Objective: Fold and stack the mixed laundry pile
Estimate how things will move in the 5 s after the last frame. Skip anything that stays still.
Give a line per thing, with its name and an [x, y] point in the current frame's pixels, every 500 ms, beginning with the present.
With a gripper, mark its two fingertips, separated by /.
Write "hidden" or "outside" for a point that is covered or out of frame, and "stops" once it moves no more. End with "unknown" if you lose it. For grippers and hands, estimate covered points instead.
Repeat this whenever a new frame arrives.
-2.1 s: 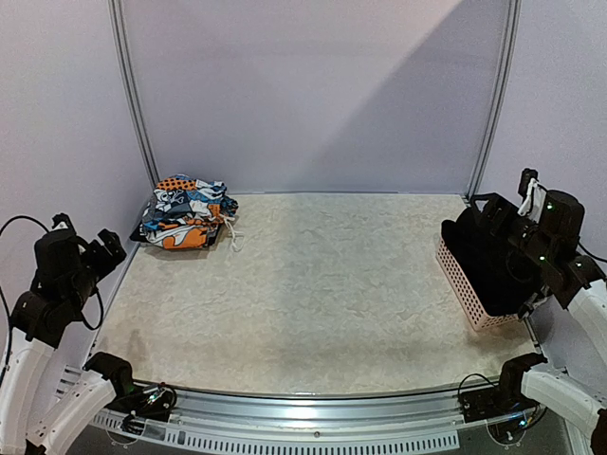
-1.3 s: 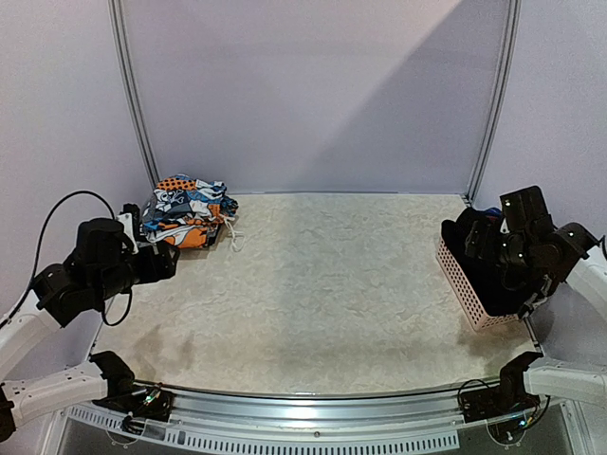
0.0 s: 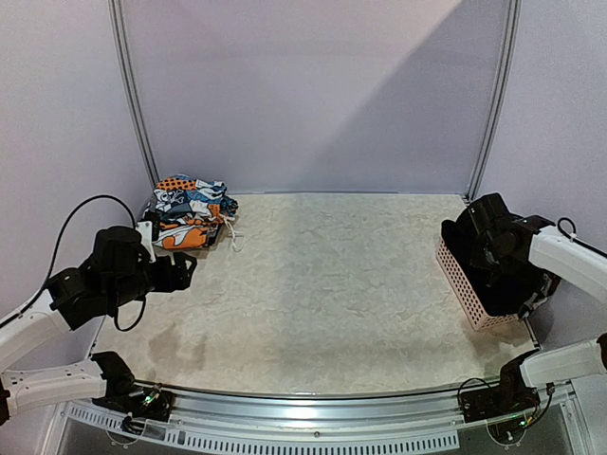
black T-shirt with blue star: [490, 264] [490, 264] [491, 260] [469, 238] [371, 230] [303, 250] [313, 268] [315, 284] [319, 289] [312, 304] [305, 318]
robot's left gripper: [166, 263]/[196, 262] [166, 263]/[196, 261] [166, 262]/[196, 261] [171, 261]/[201, 260] [181, 259]/[209, 259] [185, 253]/[212, 255] [224, 256]/[247, 265] [277, 237]/[298, 254] [303, 245]/[303, 245] [297, 280]/[297, 280] [324, 292]/[327, 293]
robot's right gripper: [491, 258]/[495, 259] [483, 261]/[507, 266] [494, 241]/[495, 242] [459, 194]/[461, 195] [365, 129]/[367, 129] [339, 132]/[340, 132] [329, 167]/[330, 166] [347, 199]/[349, 198] [373, 218]/[375, 217] [395, 287]/[421, 282] [358, 286]/[385, 283]

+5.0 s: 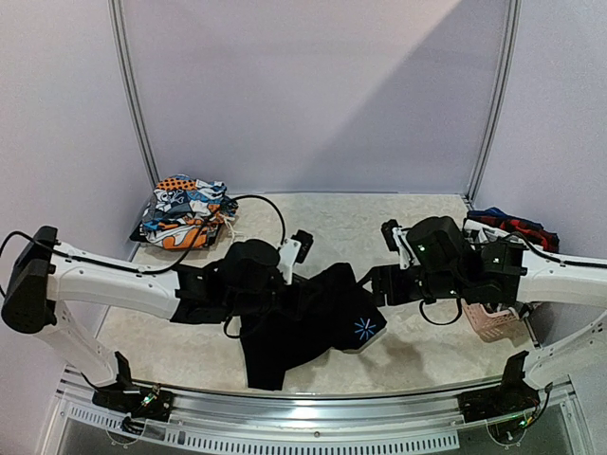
black T-shirt with blue star: [305, 318] [305, 318] [305, 318] [305, 318] [306, 316] [320, 305] [343, 289] [360, 270] [348, 245] [344, 254] [342, 295]
robot's left gripper: [321, 290]/[322, 291] [303, 302]/[334, 320] [245, 299]/[278, 314] [232, 304]/[262, 315] [227, 311]/[256, 321] [236, 329]/[267, 342] [265, 336]/[265, 336] [222, 301]/[223, 301] [174, 257]/[175, 257] [170, 229]/[172, 229] [221, 300]/[250, 319]
robot's right gripper: [358, 286]/[384, 283] [354, 295]/[377, 293] [336, 317]/[354, 314] [332, 304]/[342, 303] [344, 302]/[345, 302] [391, 195]/[392, 195] [434, 185]/[435, 185] [475, 167]/[477, 167] [484, 158]/[485, 158] [472, 155]/[473, 155] [460, 198]/[461, 198]

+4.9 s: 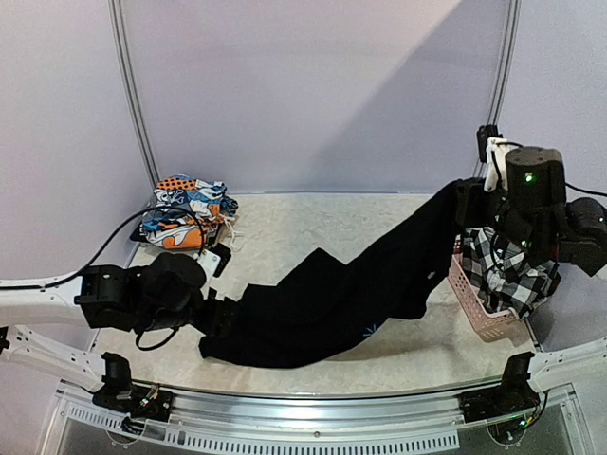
black T-shirt with blue star: [342, 294] [340, 305] [335, 310] [328, 287] [324, 256] [319, 287] [316, 311] stops
robot's left gripper: [216, 295]/[242, 309] [214, 283]/[243, 291] [258, 285]/[270, 287] [257, 261]/[257, 261] [224, 172]/[224, 172] [196, 282]/[231, 296] [209, 275]/[231, 277] [224, 282]/[240, 285] [230, 282]/[230, 282] [179, 287]/[189, 285] [164, 297]/[184, 290]
robot's right gripper: [456, 185]/[458, 185] [490, 229]/[492, 229] [473, 245]/[474, 245] [458, 240]/[459, 240] [438, 157]/[439, 157] [461, 253]/[462, 253] [462, 263]/[463, 263] [458, 267]/[459, 267] [465, 270]/[467, 270] [482, 270]/[484, 271] [481, 271]/[482, 272]

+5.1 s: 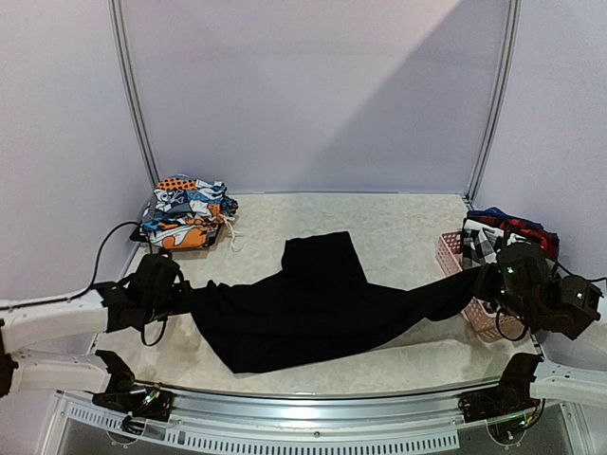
black T-shirt with blue star: [314, 308] [314, 308] [314, 308] [315, 303] [316, 298] [309, 275] [300, 248] [296, 217] [310, 226] [319, 255] [320, 280]
robot's left gripper: [174, 296]/[193, 292] [203, 303]/[220, 302] [209, 316]/[225, 315] [221, 289]/[221, 289] [201, 275]/[201, 275] [201, 263]/[201, 263] [146, 177]/[146, 177] [87, 121]/[87, 121] [122, 81]/[122, 81] [184, 145]/[203, 141] [184, 186]/[216, 179]
robot's right gripper: [479, 271]/[481, 271] [477, 270]/[479, 271] [474, 271]/[475, 271] [478, 261]/[479, 262] [487, 247]/[488, 248] [489, 232]/[490, 233] [495, 174]/[496, 174] [529, 123]/[529, 123] [505, 47]/[506, 47] [402, 93]/[432, 96] [388, 152]/[422, 154]

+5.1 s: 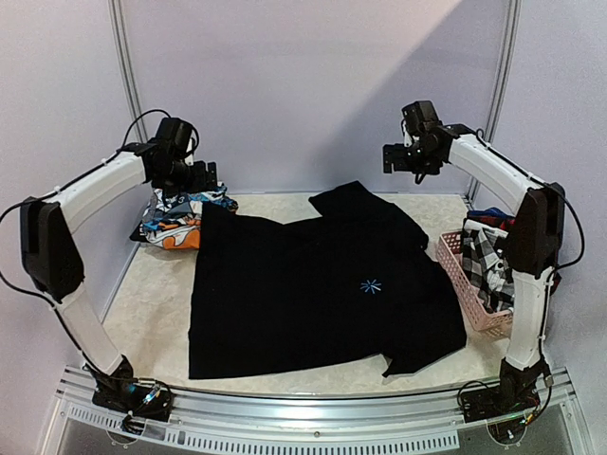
robot's left gripper: [184, 190]/[217, 184] [209, 272]/[236, 273] [224, 286]/[247, 286] [225, 274]/[248, 275] [207, 262]/[234, 265] [231, 280]/[261, 291] [206, 313]/[236, 318] [177, 326]/[206, 327] [179, 334]/[208, 337] [176, 343]/[199, 345] [183, 355]/[195, 356]
robot's right gripper: [387, 164]/[420, 166] [387, 247]/[422, 245] [397, 266]/[432, 266] [405, 275]/[440, 278] [405, 281]/[440, 285] [417, 315]/[449, 319] [424, 327]/[457, 334] [429, 332]/[461, 340] [435, 334]/[471, 341] [433, 329]/[468, 338] [435, 327]/[469, 336]

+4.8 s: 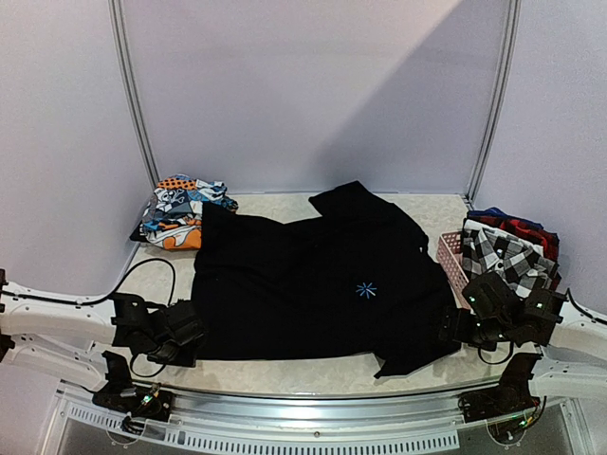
black T-shirt with blue star: [320, 282] [320, 282] [319, 283] [317, 283] [319, 285] [323, 287] [325, 284] [326, 276] [326, 269] stops
robot's left gripper: [178, 354]/[195, 356] [196, 350]/[196, 350] [183, 342]/[183, 342] [178, 340]/[178, 340] [178, 340]/[178, 340] [182, 343]/[182, 343] [182, 323]/[182, 323] [184, 295]/[184, 295] [185, 287]/[185, 287] [190, 291]/[190, 291] [181, 286]/[202, 284]
robot's right gripper: [435, 327]/[469, 335] [434, 329]/[468, 337] [432, 342]/[462, 348] [435, 346]/[450, 349] [444, 345]/[444, 346] [462, 346]/[463, 346] [463, 331]/[463, 331] [461, 287]/[462, 288] [452, 270]/[453, 270] [443, 269]/[444, 269] [428, 256]/[446, 260]

